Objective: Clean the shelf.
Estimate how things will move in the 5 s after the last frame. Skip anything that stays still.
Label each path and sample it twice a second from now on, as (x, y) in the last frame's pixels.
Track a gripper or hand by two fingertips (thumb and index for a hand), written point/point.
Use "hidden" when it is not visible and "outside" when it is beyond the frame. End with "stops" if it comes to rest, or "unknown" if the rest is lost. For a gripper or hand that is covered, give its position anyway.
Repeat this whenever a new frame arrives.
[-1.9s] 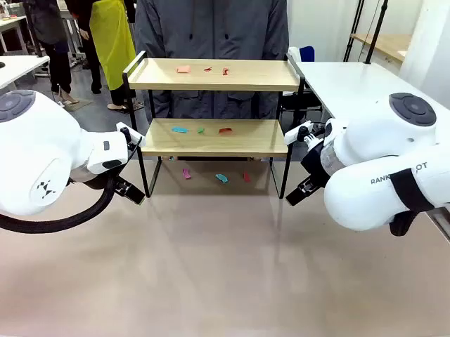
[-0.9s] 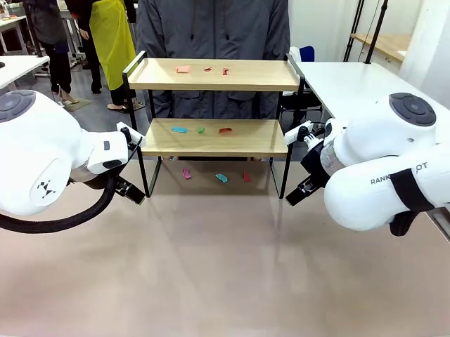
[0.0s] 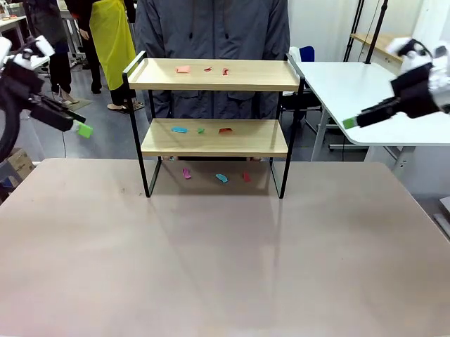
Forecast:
turquoise microfiber duster: hidden hidden hidden hidden hidden hidden hidden hidden (131, 99) (121, 94) (111, 91)
hand on the left: outside outside outside outside outside outside outside outside (125, 95)/(124, 112) (113, 92)/(115, 112) (103, 89)/(106, 112)
robot's left gripper: (93, 134)/(86, 122) (68, 136)/(71, 125) (72, 134)/(75, 122) (59, 131)/(64, 119) (40, 126)/(50, 111) (35, 126)/(46, 110) (31, 123)/(43, 106) stops
robot's right gripper: (361, 115)/(342, 123) (377, 137)/(366, 144) (377, 132)/(365, 140) (398, 115)/(387, 122) (395, 124)/(387, 131) (399, 119)/(392, 126) stops

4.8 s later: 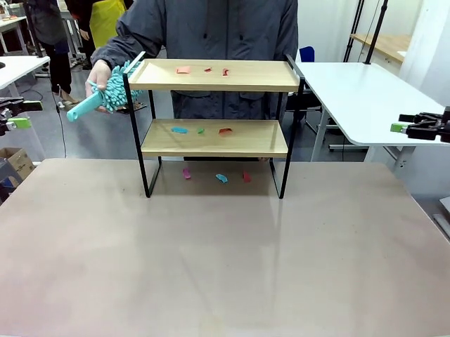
turquoise microfiber duster: (110, 90) (112, 92) (110, 90) (107, 87) (107, 84) (107, 82) (107, 82) (107, 83) (107, 84) stops
robot's left gripper: (31, 123)/(43, 106) (31, 123)/(43, 106) (28, 118)/(40, 101) (2, 64)/(9, 57) (31, 71)/(16, 65) (57, 85)/(35, 79) (69, 82)/(46, 74) (98, 94)/(67, 83) (100, 108)/(68, 100) (89, 113)/(78, 110) (86, 112)/(79, 111)

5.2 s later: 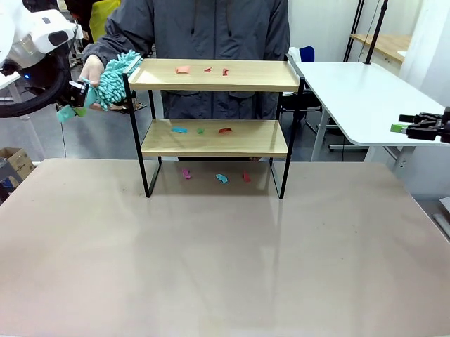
turquoise microfiber duster: (103, 84) (102, 87) (93, 92) (70, 104) (43, 139) (43, 173) (67, 196) (80, 196) (78, 198) stops
hand on the left: (94, 85)/(101, 110) (91, 102)/(101, 121) outside outside outside outside outside outside outside outside outside
hand on the right: outside outside outside outside outside outside outside outside (191, 54)/(182, 53) (181, 56)/(169, 59) (173, 57)/(159, 62)
robot's left gripper: (83, 112)/(78, 112) (80, 113)/(75, 113) (81, 114)/(76, 114) (23, 118)/(19, 117) outside outside outside outside stops

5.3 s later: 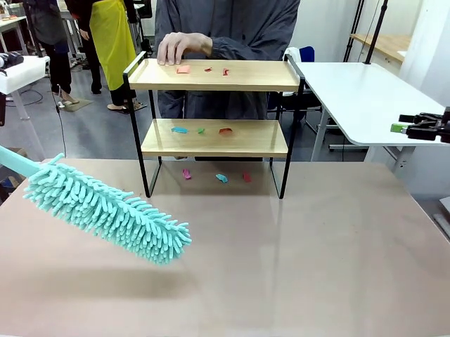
turquoise microfiber duster: (77, 198) (98, 175) (179, 79) (268, 11) (273, 22) (269, 20) (264, 30) (273, 53) (275, 63) (257, 67) (205, 62)
hand on the right: (173, 57)/(159, 62) (174, 56)/(159, 62) (174, 55)/(160, 60) (220, 52)/(210, 36) outside outside outside outside outside outside outside
robot's left gripper: outside outside/(3, 150) (73, 69)/(76, 67) (203, 17)/(197, 16) (239, 37)/(232, 35) (240, 33)/(233, 31) (265, 54)/(258, 53) (280, 74)/(273, 74) (282, 93)/(275, 93) (269, 91)/(262, 91) (202, 86)/(195, 85)

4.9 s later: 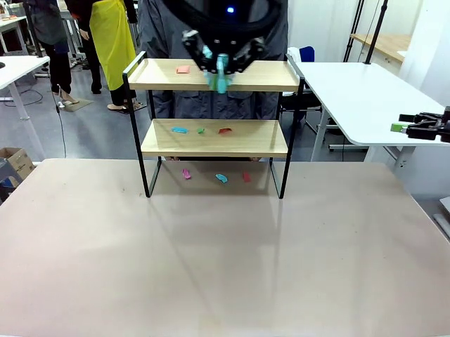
turquoise microfiber duster: (220, 63) (167, 52) (130, 45) (135, 37) (143, 23) (143, 42) (143, 88) (120, 176) (100, 218) stops
salmon paper scrap: (184, 69) (167, 102) (151, 136) (151, 136) (151, 136) (151, 136) (151, 136) hidden (151, 136) stops
robot's left gripper: (217, 87)/(211, 86) (137, 83)/(130, 82) (124, 70)/(117, 67) (123, 75)/(116, 73) (121, 38)/(114, 37) (80, 58)/(76, 57) (58, 102)/(58, 99) (21, 178)/(24, 173) (17, 196)/(20, 191) (12, 197)/(15, 192) (12, 197)/(16, 192)

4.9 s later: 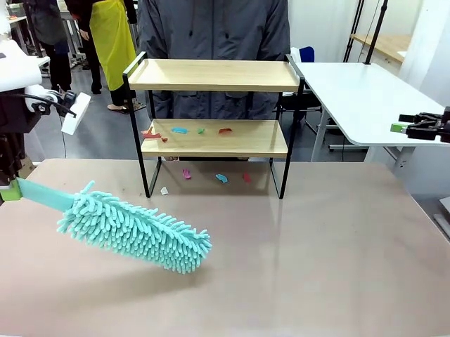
turquoise microfiber duster: (101, 218) (101, 218) (101, 218) (101, 218) (101, 218) (115, 213) (193, 205) (232, 202) (240, 206) (247, 203) (255, 193)
hand on the right: outside (190, 160)/(179, 168) (190, 161)/(179, 170) (190, 161)/(179, 170) (191, 161)/(180, 171) (190, 161)/(179, 170) (212, 132)/(202, 141) outside outside outside outside
robot's left gripper: (12, 197)/(16, 192) (12, 197)/(15, 192) (12, 197)/(15, 192) (12, 197)/(15, 192) (12, 197)/(16, 192) (31, 197)/(33, 193) (135, 214)/(132, 210) (207, 221)/(201, 218) (204, 222)/(198, 219) (242, 236)/(235, 234) (259, 227)/(253, 227)

